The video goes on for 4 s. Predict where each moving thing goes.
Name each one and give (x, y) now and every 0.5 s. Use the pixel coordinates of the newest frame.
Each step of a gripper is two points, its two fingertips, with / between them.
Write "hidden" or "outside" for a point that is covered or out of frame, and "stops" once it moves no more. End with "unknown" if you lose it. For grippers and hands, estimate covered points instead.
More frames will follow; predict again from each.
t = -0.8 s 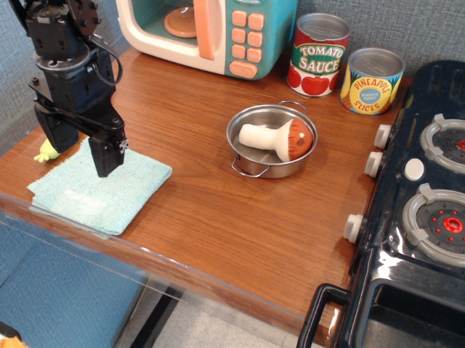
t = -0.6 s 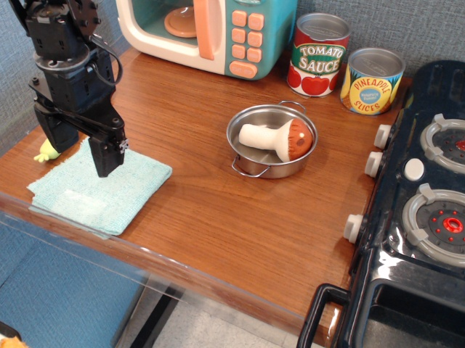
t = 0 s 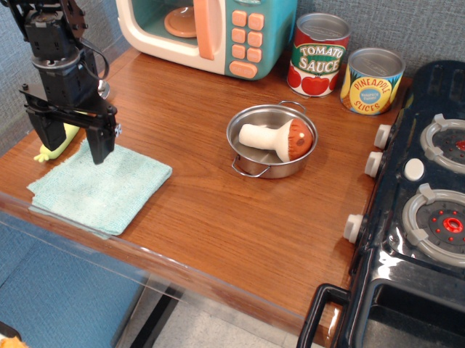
spoon with yellow-green handle: (70, 126) (69, 126) (65, 123) (62, 120) (79, 135) (101, 154) (124, 173) (113, 177) (102, 181)
black robot gripper: (53, 149)/(100, 162) (41, 132)/(87, 141) (43, 128)/(80, 135) (45, 123)/(73, 129) (64, 136)/(89, 145) (87, 154)/(112, 166) (110, 172)/(134, 186) (95, 172)/(122, 187) (81, 173)/(110, 188)

